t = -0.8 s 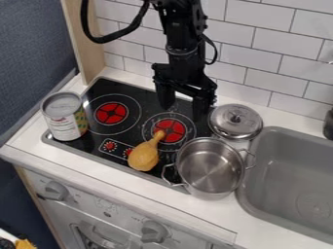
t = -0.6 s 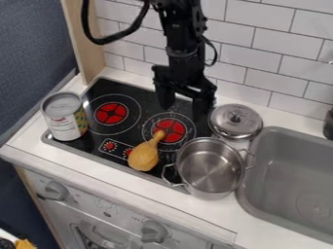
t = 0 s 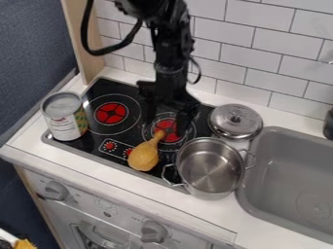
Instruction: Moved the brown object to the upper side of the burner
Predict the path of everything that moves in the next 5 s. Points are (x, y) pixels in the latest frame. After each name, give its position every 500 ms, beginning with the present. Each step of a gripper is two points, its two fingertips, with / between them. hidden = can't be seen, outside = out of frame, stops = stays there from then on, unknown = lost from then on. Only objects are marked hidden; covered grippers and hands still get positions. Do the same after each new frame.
brown toy chicken drumstick: (146, 153) (146, 153) (145, 153) (139, 154) (135, 131) (133, 102) (150, 91) (162, 94) (163, 102) (163, 107) (163, 104)
black robot gripper: (147, 123)/(180, 136) (143, 136)/(176, 148) (149, 140)/(171, 148) (147, 140)/(159, 146) (150, 123)/(158, 129) (156, 101)/(161, 107) (172, 97)/(174, 104) (183, 103)/(184, 110) (184, 108)/(185, 115) (184, 110)/(185, 118) (183, 108)/(184, 118)

